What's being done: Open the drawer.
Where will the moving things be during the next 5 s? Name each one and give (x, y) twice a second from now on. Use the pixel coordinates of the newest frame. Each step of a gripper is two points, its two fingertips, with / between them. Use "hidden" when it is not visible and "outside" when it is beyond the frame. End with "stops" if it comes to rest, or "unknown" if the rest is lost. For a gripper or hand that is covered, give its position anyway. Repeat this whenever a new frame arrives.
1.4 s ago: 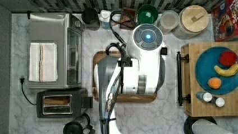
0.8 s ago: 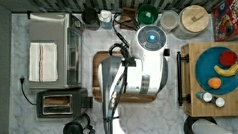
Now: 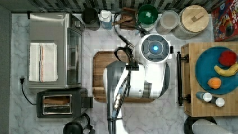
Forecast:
gripper: (149, 62)/(133, 52) (161, 69)/(144, 65) (178, 73)/(161, 71) (184, 70)/(167, 69) (181, 71)/(165, 71) (186, 72)/(170, 72) (192, 73)/(176, 73) (191, 71)/(175, 70) (185, 72)/(169, 72) (183, 76)/(168, 76) (183, 76)/(168, 73)

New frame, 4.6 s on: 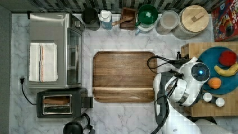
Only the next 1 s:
wooden drawer with black handle: (204, 79) (202, 79) (189, 79)
gripper: (183, 75)/(168, 75) (182, 76)/(167, 73) (167, 76)/(152, 72)

